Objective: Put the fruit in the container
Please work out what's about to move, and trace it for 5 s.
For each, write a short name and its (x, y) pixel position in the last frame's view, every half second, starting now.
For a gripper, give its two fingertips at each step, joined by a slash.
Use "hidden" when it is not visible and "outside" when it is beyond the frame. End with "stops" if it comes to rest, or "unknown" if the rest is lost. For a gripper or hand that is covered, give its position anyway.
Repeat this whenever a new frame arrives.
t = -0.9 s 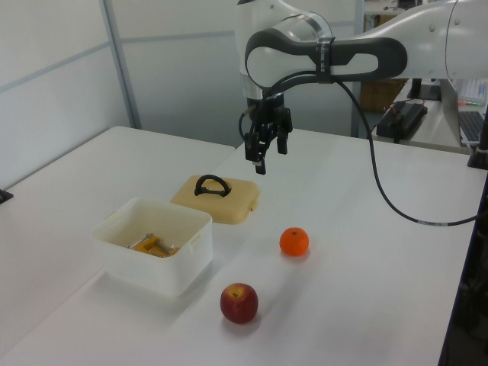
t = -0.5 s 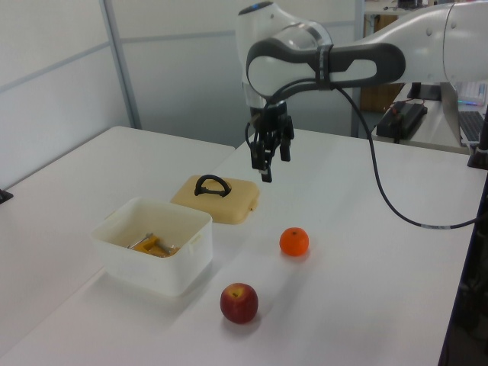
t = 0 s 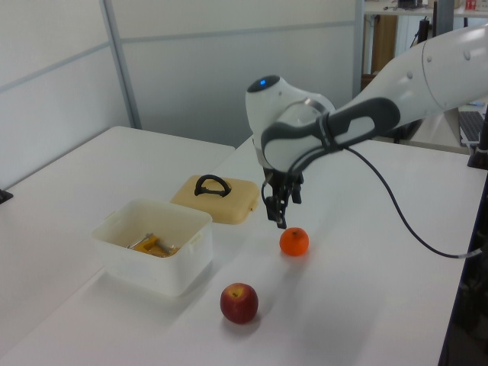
orange: (294, 242) (294, 242) (295, 241) (274, 220) (233, 199) (194, 217) (182, 232) (176, 239) stops
red apple: (239, 303) (239, 303) (239, 303) (239, 303) (239, 303) (239, 303) (239, 303) (239, 303) (239, 303) (240, 303) (231, 289)
gripper: (297, 204)/(283, 227) (305, 219)/(292, 244) (305, 230)/(293, 252) (288, 214)/(273, 231) (251, 195)/(229, 206) (210, 216)/(184, 224) (213, 214)/(179, 225) (230, 226)/(202, 247) (239, 269)/(215, 297) (251, 286)/(230, 316) (247, 286)/(228, 314)

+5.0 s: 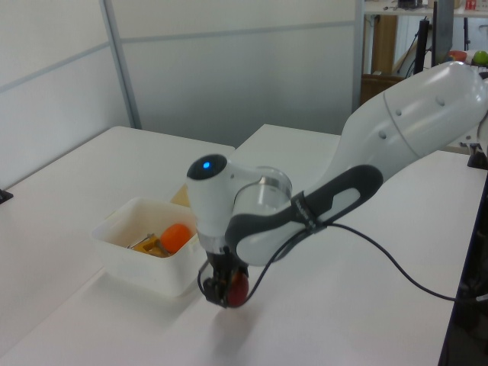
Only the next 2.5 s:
red apple: (230, 288) (203, 220) (188, 213) (173, 263) stops
gripper: (245, 283)/(226, 310) (219, 220)/(192, 236) (203, 212)/(171, 218) (207, 213)/(174, 223) (249, 197)/(225, 218) (288, 152)/(269, 172)

